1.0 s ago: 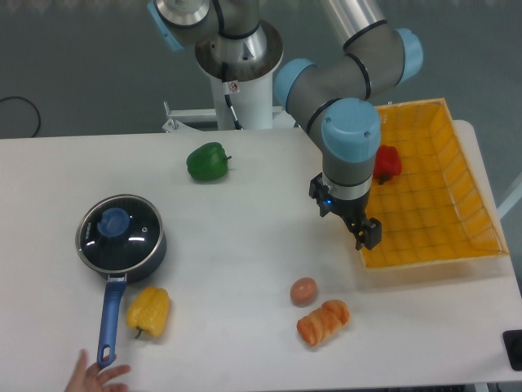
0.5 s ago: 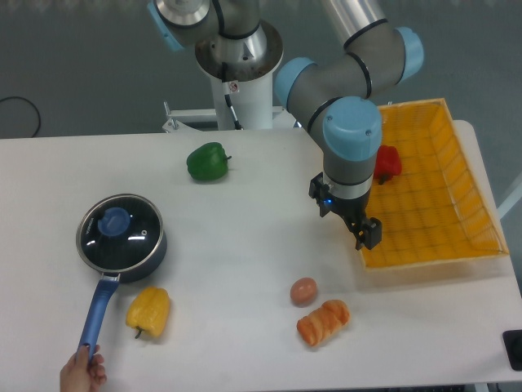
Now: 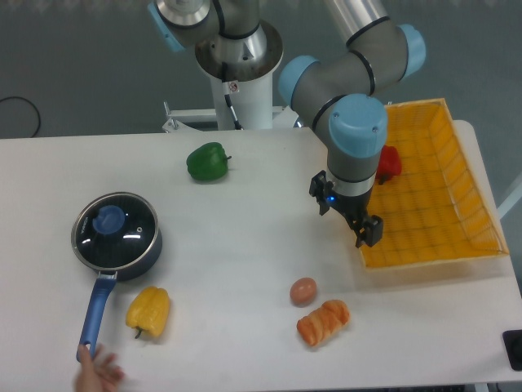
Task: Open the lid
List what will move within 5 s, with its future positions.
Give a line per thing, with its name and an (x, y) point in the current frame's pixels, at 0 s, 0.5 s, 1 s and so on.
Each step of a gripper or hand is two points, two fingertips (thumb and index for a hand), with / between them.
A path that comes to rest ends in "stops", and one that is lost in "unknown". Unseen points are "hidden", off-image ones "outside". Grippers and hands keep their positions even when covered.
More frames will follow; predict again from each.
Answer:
human hand: (83, 347)/(101, 346) (113, 334)/(126, 324) (127, 362)/(142, 342) outside outside outside outside outside outside outside outside
gripper: (356, 245)/(323, 215) (365, 232)/(330, 204) (349, 236)/(315, 207) (302, 232)/(266, 207) (239, 233)/(200, 214) (164, 215)/(123, 201) (132, 221)/(91, 208) (134, 223)/(93, 211) (123, 224)/(84, 212) (124, 226)/(85, 214) (126, 227)/(87, 216)

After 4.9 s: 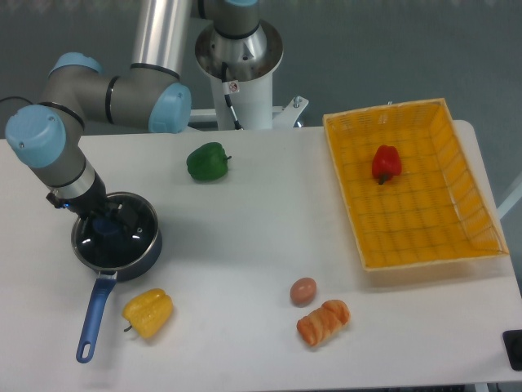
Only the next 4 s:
glass lid with blue knob: (115, 230) (115, 230) (115, 230) (113, 230) (113, 228) (124, 225) (157, 222) (218, 216) (279, 211)
gripper: (126, 227)/(87, 215) (128, 228)/(89, 216) (128, 229)/(92, 218) (123, 230)/(96, 222) (120, 229)/(99, 222) (122, 225)/(101, 219) (165, 225)/(143, 218) (222, 219)/(200, 211) (290, 215)/(268, 203)

